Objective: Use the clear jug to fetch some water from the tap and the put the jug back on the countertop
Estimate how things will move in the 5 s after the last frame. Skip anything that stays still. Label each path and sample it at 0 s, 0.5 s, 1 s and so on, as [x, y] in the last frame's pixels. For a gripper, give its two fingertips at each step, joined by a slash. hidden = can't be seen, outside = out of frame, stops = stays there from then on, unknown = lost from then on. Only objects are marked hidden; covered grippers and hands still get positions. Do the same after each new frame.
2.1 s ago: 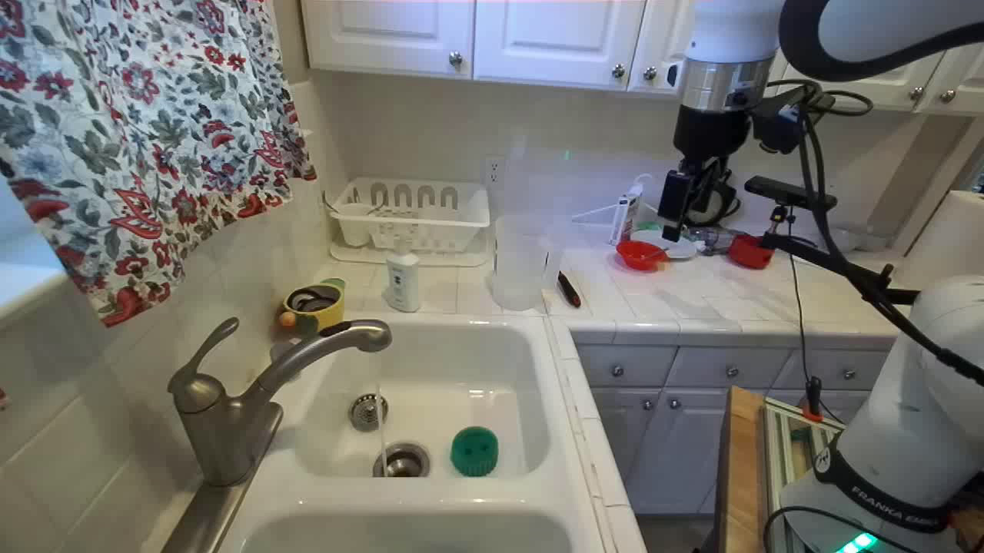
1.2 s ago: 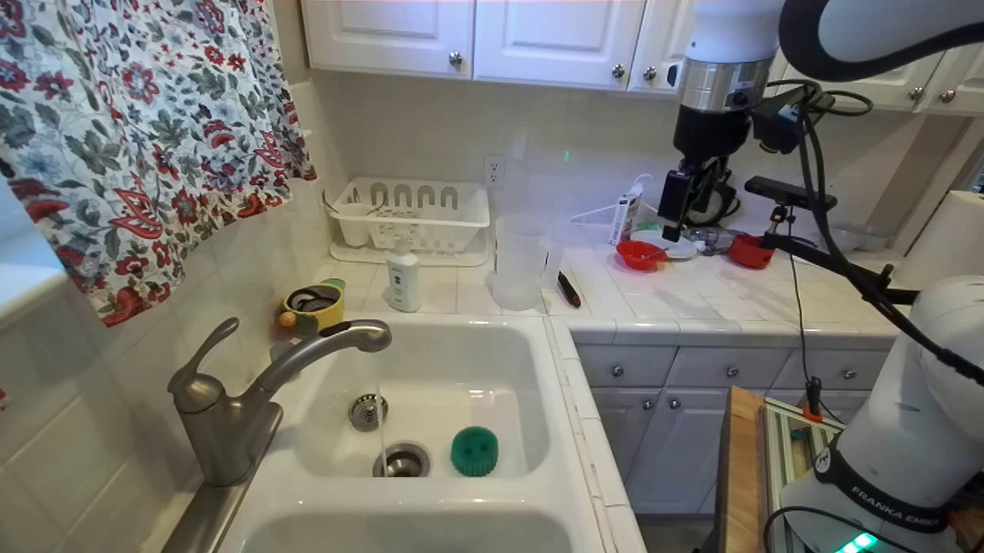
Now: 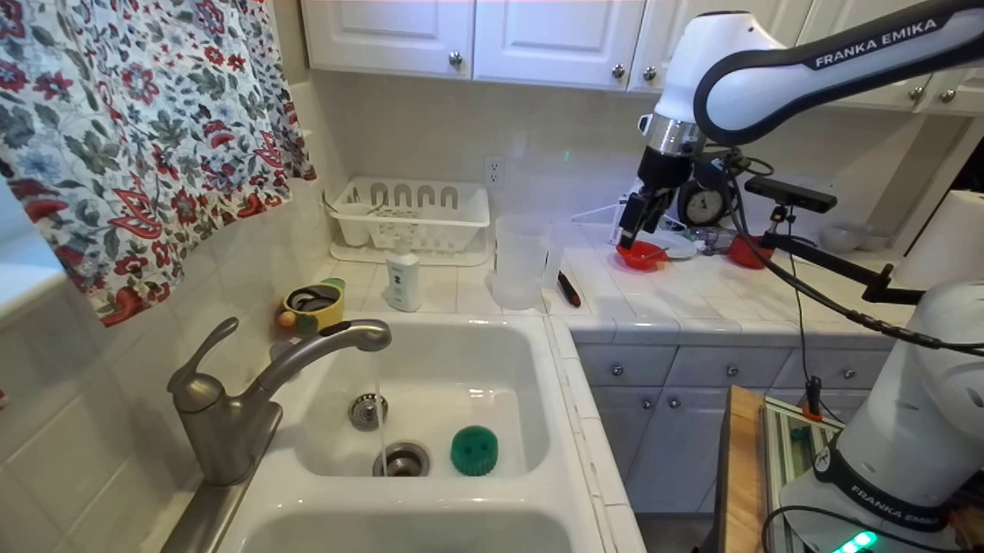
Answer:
gripper: [648, 231]/[626, 246] [623, 227]/[606, 244] [608, 225]/[588, 240] [585, 221]/[563, 233] [580, 222]/[556, 233] [579, 223]/[555, 234] [573, 229]/[550, 241] [568, 234]/[544, 245] [565, 236]/[543, 246] [560, 242]/[542, 249] [552, 243]/[543, 247]

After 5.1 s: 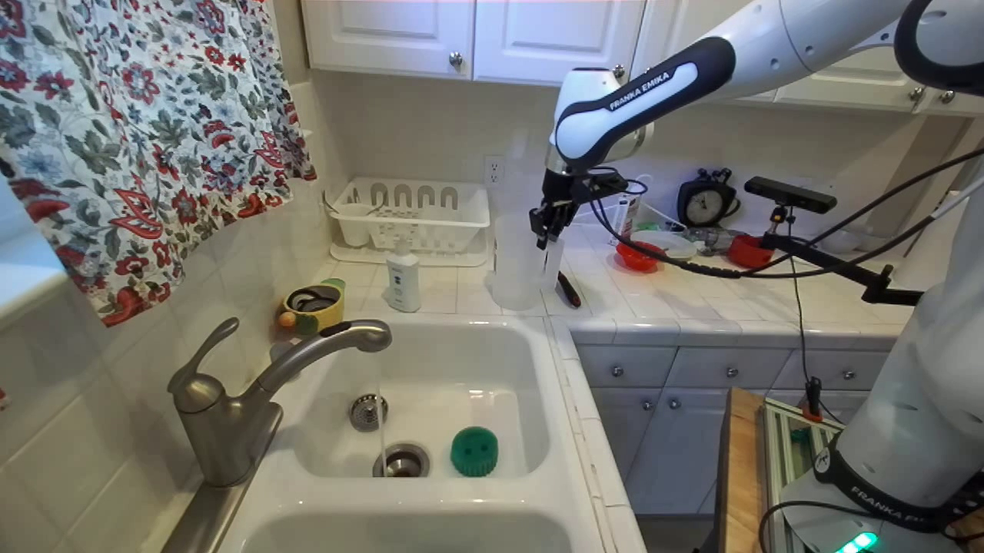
clear plastic jug: [521, 263] [518, 253] [515, 241] [506, 261] [505, 298] [492, 330] [471, 342] [453, 353] [440, 359] [428, 368] [417, 373]
gripper: [552, 243]/[542, 247] [546, 239]/[538, 243] [552, 212]/[548, 218] [543, 223]/[546, 230] [535, 251]/[544, 258] [518, 280]/[528, 287] [493, 294]/[501, 303] [477, 304]/[486, 313] [467, 308]/[475, 317] [454, 317]/[462, 326] [444, 321]/[452, 331]

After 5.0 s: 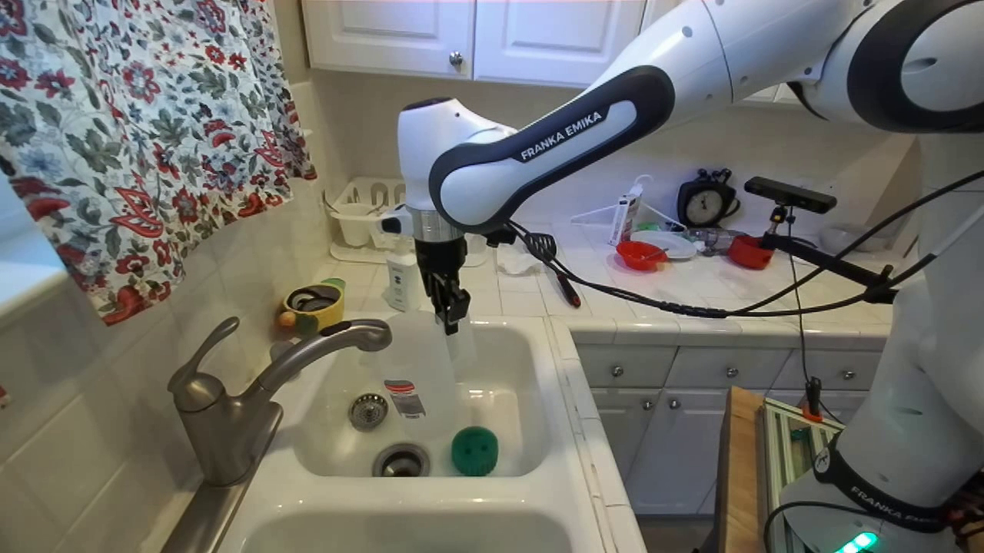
clear plastic jug: [417, 373] [416, 373] [425, 363] [435, 335] [449, 304] [484, 272] [520, 240] [518, 247] [516, 255] [515, 262] [512, 263]
gripper: [444, 321]/[452, 331] [443, 322]/[450, 332] [451, 313]/[459, 323] [464, 292]/[470, 301] [473, 252]/[478, 261] [521, 217]/[520, 225] [551, 214]/[546, 220] [560, 221]/[552, 226] [553, 233]/[545, 236] [549, 244]/[541, 247] [549, 243]/[538, 248]

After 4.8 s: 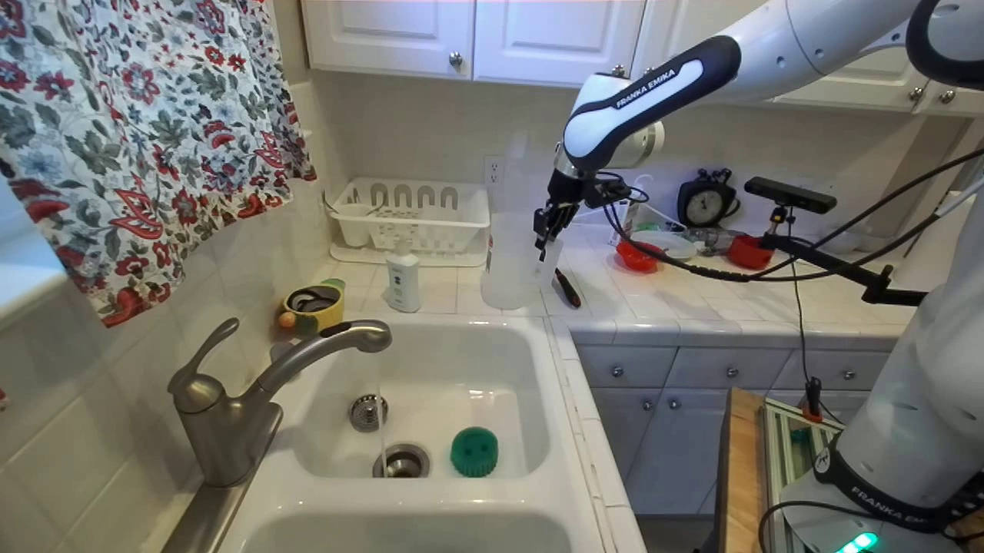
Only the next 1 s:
gripper: [549, 244]/[540, 247] [552, 239]/[534, 247] [576, 214]/[555, 229]

